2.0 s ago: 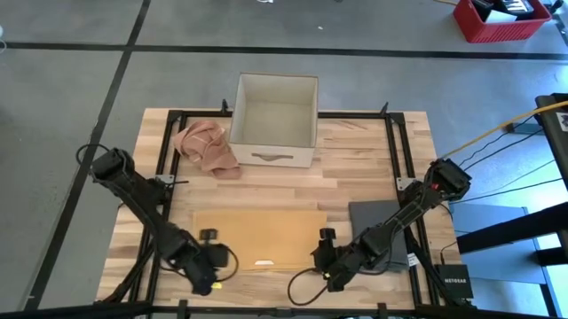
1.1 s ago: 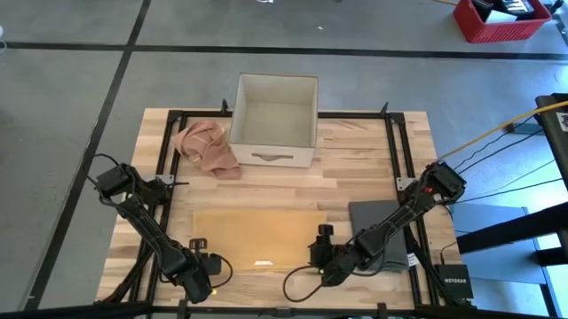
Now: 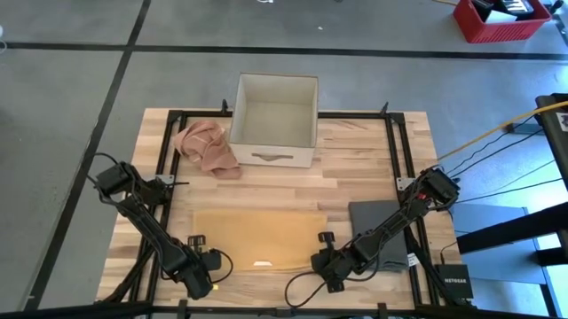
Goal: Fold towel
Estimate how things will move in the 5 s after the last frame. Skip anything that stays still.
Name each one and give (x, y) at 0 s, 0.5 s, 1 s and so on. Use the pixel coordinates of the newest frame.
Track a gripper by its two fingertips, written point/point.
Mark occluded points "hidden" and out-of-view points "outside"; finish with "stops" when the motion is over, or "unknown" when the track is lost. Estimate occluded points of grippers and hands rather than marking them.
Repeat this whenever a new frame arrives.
yellow towel: (260, 240) (262, 242) (263, 233) (262, 225) (258, 225) (257, 228) (257, 230) (257, 232) (257, 235) (258, 239) (260, 241)
robot's left gripper: (204, 265)/(204, 266) (201, 257)/(201, 257) (215, 230)/(215, 231) (213, 203)/(213, 203) (202, 191)/(202, 191) (196, 235)/(196, 236) (197, 244)/(197, 244) (196, 249)/(196, 249) (197, 251)/(197, 253) (189, 261)/(189, 271) (219, 234)/(221, 241)
robot's right gripper: (318, 265)/(317, 262) (317, 259)/(317, 258) (317, 230)/(318, 229) (321, 200)/(321, 199) (318, 200)/(318, 199) (315, 244)/(315, 242) (317, 250)/(317, 249) (316, 258)/(316, 257) (316, 265)/(316, 261) (320, 273)/(320, 259) (297, 256)/(296, 245)

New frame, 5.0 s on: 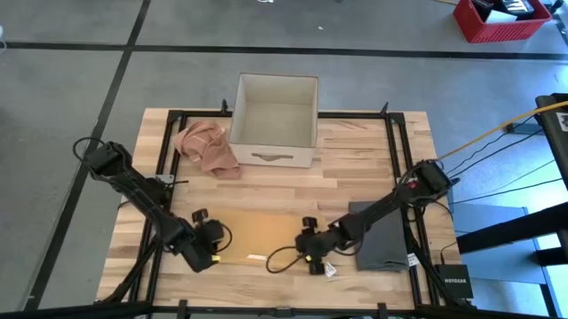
yellow towel: (260, 241) (262, 244) (263, 245) (263, 245) (263, 245) (264, 242) (264, 242) (264, 241) (255, 238) stops
robot's left gripper: (219, 234)/(221, 241) (237, 234)/(238, 242) (268, 233)/(268, 241) (267, 235)/(267, 243) (278, 244)/(277, 252) (283, 236)/(283, 244) (284, 236)/(283, 244) (284, 236)/(283, 244) (284, 238)/(283, 245) (257, 232)/(257, 239) (281, 237)/(280, 245)
robot's right gripper: (297, 256)/(296, 245) (311, 258)/(310, 247) (330, 256)/(335, 241) (326, 250)/(336, 239) (323, 252)/(331, 243) (322, 254)/(330, 248) (312, 244)/(318, 239) (306, 240)/(307, 239) (290, 230)/(291, 229) (291, 230)/(292, 229) (280, 225)/(281, 224)

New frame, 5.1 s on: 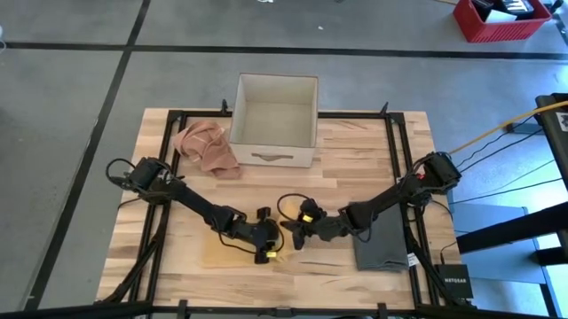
yellow towel: (252, 236) (252, 236) (251, 239) (251, 240) (252, 241) (254, 241) (255, 241) (259, 243) (259, 243) (260, 244) (262, 247)
robot's left gripper: (280, 236)/(280, 244) (243, 233)/(244, 240) (262, 237)/(262, 244) (244, 242)/(245, 250) (244, 241)/(245, 249) (243, 242)/(244, 249) (237, 241)/(237, 249) (229, 222)/(230, 230) (249, 229)/(250, 237) (234, 236)/(236, 243) (239, 235)/(241, 243)
robot's right gripper: (280, 224)/(281, 223) (281, 226)/(282, 225) (269, 232)/(269, 231) (267, 233)/(268, 232) (259, 235)/(259, 234) (258, 236)/(258, 235) (256, 240)/(259, 236) (251, 242)/(255, 236) (259, 253)/(260, 243) (276, 255)/(277, 244) (285, 254)/(286, 242)

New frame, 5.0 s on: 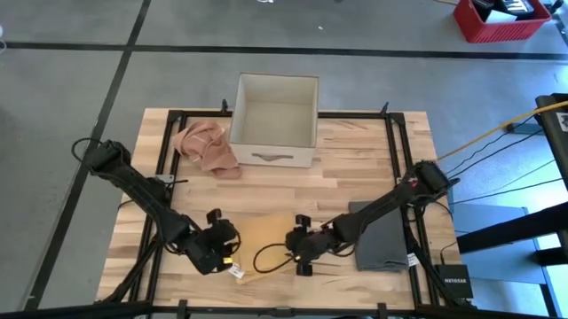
yellow towel: (262, 247) (279, 241) (314, 229) (316, 225) (325, 207) (340, 185) (345, 176) (345, 174) (348, 167) (352, 157) (352, 157)
gray towel: (379, 236) (379, 236) (379, 236) (379, 236) (380, 235) (379, 229) (377, 226) (377, 225) (376, 224) stops
robot's left gripper: (239, 235)/(241, 243) (239, 238)/(241, 245) (251, 252)/(251, 260) (251, 244)/(252, 252) (250, 244)/(251, 252) (250, 244)/(251, 252) (250, 244)/(251, 252) (250, 245)/(251, 253) (250, 244)/(251, 252) (250, 245)/(251, 252) (243, 229)/(245, 237)
robot's right gripper: (285, 254)/(286, 242) (294, 249)/(294, 238) (312, 220)/(312, 209) (315, 234)/(316, 223) (322, 216)/(324, 205) (335, 197)/(336, 187) (330, 200)/(333, 191) (329, 216)/(332, 205) (337, 200)/(340, 191) (339, 188)/(341, 179) (308, 248)/(310, 236)

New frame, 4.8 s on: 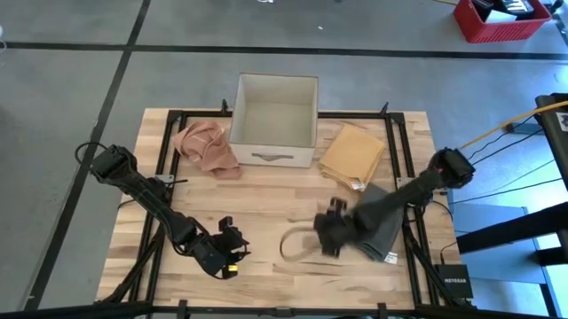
pink towel: (208, 149) (208, 149) (208, 149) (207, 148) (206, 155) (233, 199) (241, 212) (241, 215) (241, 215) (252, 215) (264, 219)
robot's left gripper: (249, 245)/(250, 253) (218, 186)/(222, 193) (207, 166)/(214, 175) (205, 160)/(211, 166) (221, 178)/(221, 178) (246, 246)/(246, 246) (276, 238)/(276, 239) (276, 240)/(276, 241) (275, 242)/(275, 243) (285, 239)/(285, 244) (258, 247)/(258, 255)
robot's right gripper: (321, 232)/(323, 221) (304, 252)/(306, 240) (303, 257)/(304, 245) (303, 258)/(303, 246) (303, 260)/(303, 248) (302, 262)/(302, 250) (302, 266)/(302, 254) (279, 245)/(281, 233) (277, 246)/(279, 235) (287, 240)/(287, 239) (315, 237)/(315, 237)

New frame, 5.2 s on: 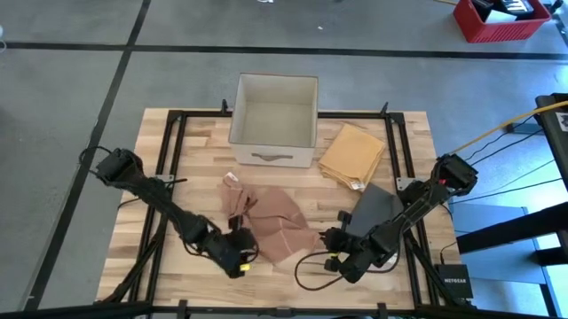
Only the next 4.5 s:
pink towel: (268, 222) (269, 222) (270, 218) (270, 217) (269, 217) (270, 216) (271, 241) (269, 243) (266, 237) (263, 232)
robot's left gripper: (256, 246)/(256, 254) (247, 251)/(247, 257) (265, 200)/(267, 205) (245, 244)/(246, 249) (233, 235)/(237, 247) (244, 221)/(248, 231) (239, 249)/(239, 249) (227, 214)/(227, 215) (226, 208)/(227, 212) (245, 228)/(246, 238)
robot's right gripper: (317, 235)/(317, 235) (316, 235)/(316, 234) (316, 234)/(316, 233) (316, 236)/(316, 236) (315, 237)/(315, 237) (315, 237)/(315, 236) (314, 238)/(314, 237) (324, 216)/(324, 215) (323, 226)/(323, 226) (324, 226)/(324, 226)

